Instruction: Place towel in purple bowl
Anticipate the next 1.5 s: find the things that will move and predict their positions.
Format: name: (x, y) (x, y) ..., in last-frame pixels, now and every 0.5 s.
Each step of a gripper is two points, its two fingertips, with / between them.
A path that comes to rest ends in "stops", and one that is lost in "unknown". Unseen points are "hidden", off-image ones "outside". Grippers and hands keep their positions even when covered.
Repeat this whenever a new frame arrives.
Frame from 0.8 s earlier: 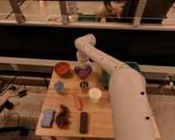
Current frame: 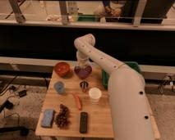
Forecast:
light blue towel: (83, 63) (82, 67) (82, 71) (81, 72)
robot's right gripper: (82, 68)/(78, 63) (84, 71)/(76, 60) stops

